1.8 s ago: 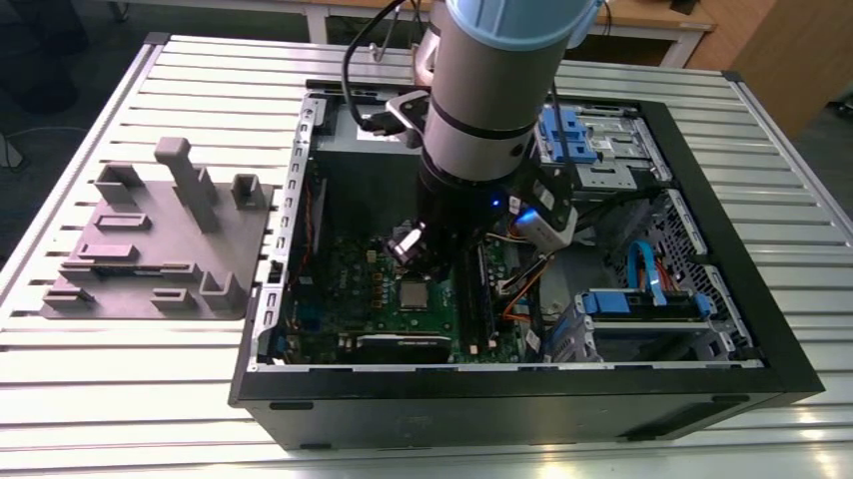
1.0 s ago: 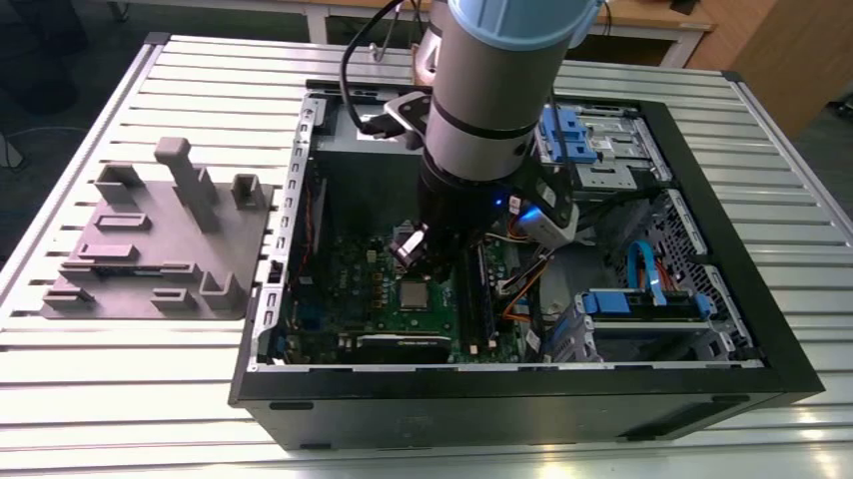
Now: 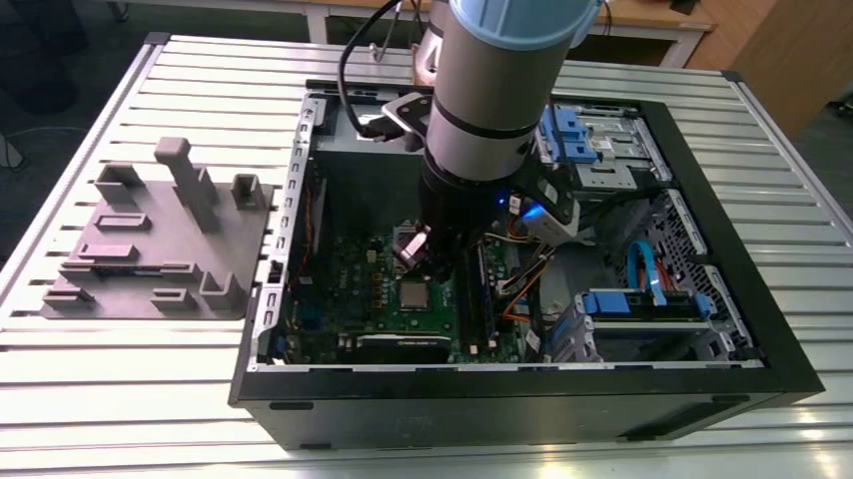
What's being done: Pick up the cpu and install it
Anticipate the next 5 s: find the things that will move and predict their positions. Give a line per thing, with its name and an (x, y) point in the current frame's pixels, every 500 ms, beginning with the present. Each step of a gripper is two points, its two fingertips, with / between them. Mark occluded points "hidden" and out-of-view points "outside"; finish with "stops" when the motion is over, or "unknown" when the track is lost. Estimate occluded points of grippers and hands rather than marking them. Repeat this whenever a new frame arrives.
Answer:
gripper: (444, 279)/(444, 280) (444, 280)/(444, 280) (444, 280)/(444, 280) (444, 280)/(444, 280) (445, 280)/(445, 280) (450, 280)/(450, 280) (451, 276)/(451, 276) (451, 269)/(451, 269) (450, 257)/(450, 258) stops

